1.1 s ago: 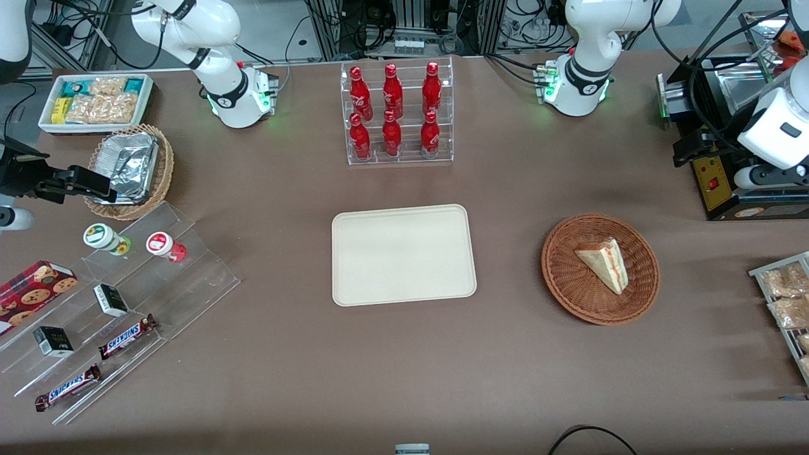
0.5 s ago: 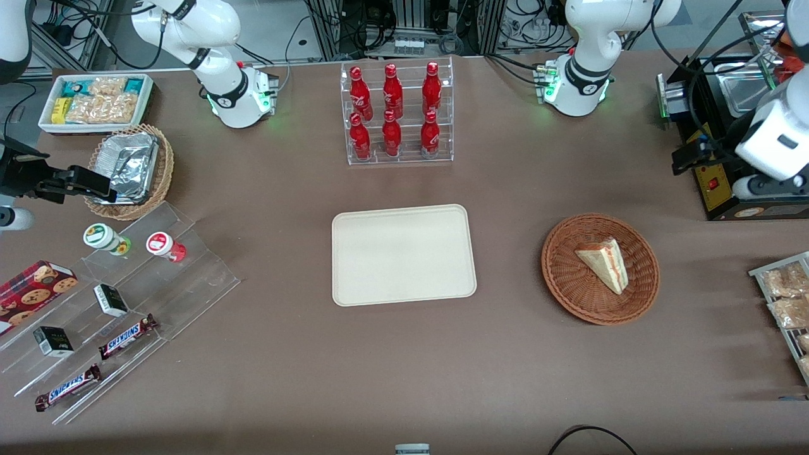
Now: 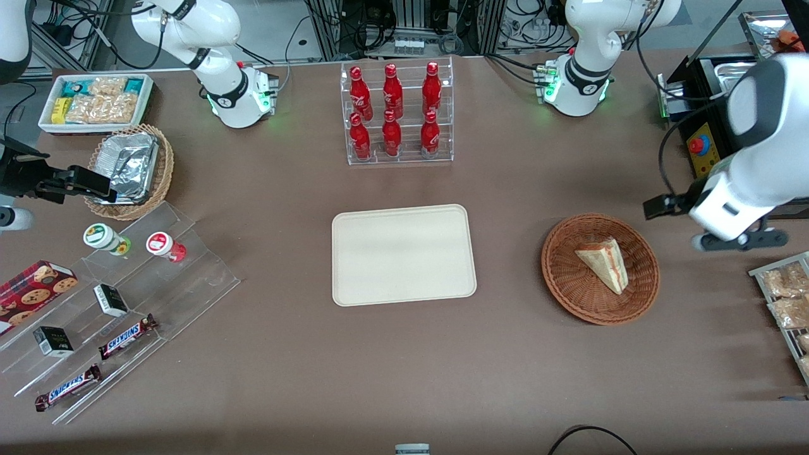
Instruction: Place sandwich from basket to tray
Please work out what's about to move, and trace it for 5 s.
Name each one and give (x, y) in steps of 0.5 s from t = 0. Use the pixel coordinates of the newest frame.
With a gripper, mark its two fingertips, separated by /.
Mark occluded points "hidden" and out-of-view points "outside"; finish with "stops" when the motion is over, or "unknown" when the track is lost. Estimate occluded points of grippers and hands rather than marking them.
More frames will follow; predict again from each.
triangular sandwich: (605, 263) (605, 263) (605, 263) (605, 263) (605, 263) (605, 263) (606, 263) (606, 262) (585, 260) (523, 259) (460, 258)
gripper: (648, 216)/(694, 212) (621, 246)/(661, 242) (617, 258)/(650, 240) (613, 266)/(639, 243) (607, 264)/(632, 242) (600, 263)/(623, 240) (595, 263)/(617, 242) (603, 256)/(612, 247) (588, 252)/(594, 248) (508, 246)/(514, 244) (440, 243)/(447, 243)

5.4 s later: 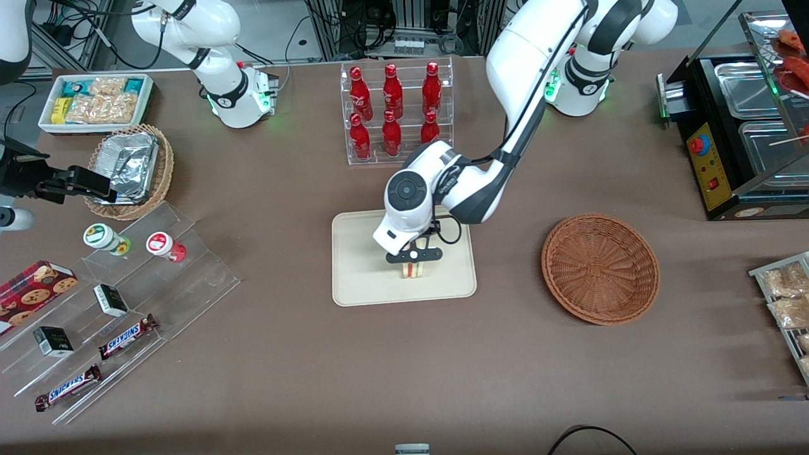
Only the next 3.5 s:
gripper: (411, 238)/(417, 237) (405, 237)/(410, 236) (406, 239)/(412, 238) (398, 242)/(416, 239) (393, 245)/(428, 238) (426, 238)/(467, 240) (523, 245)/(568, 250) (624, 225)/(670, 230)

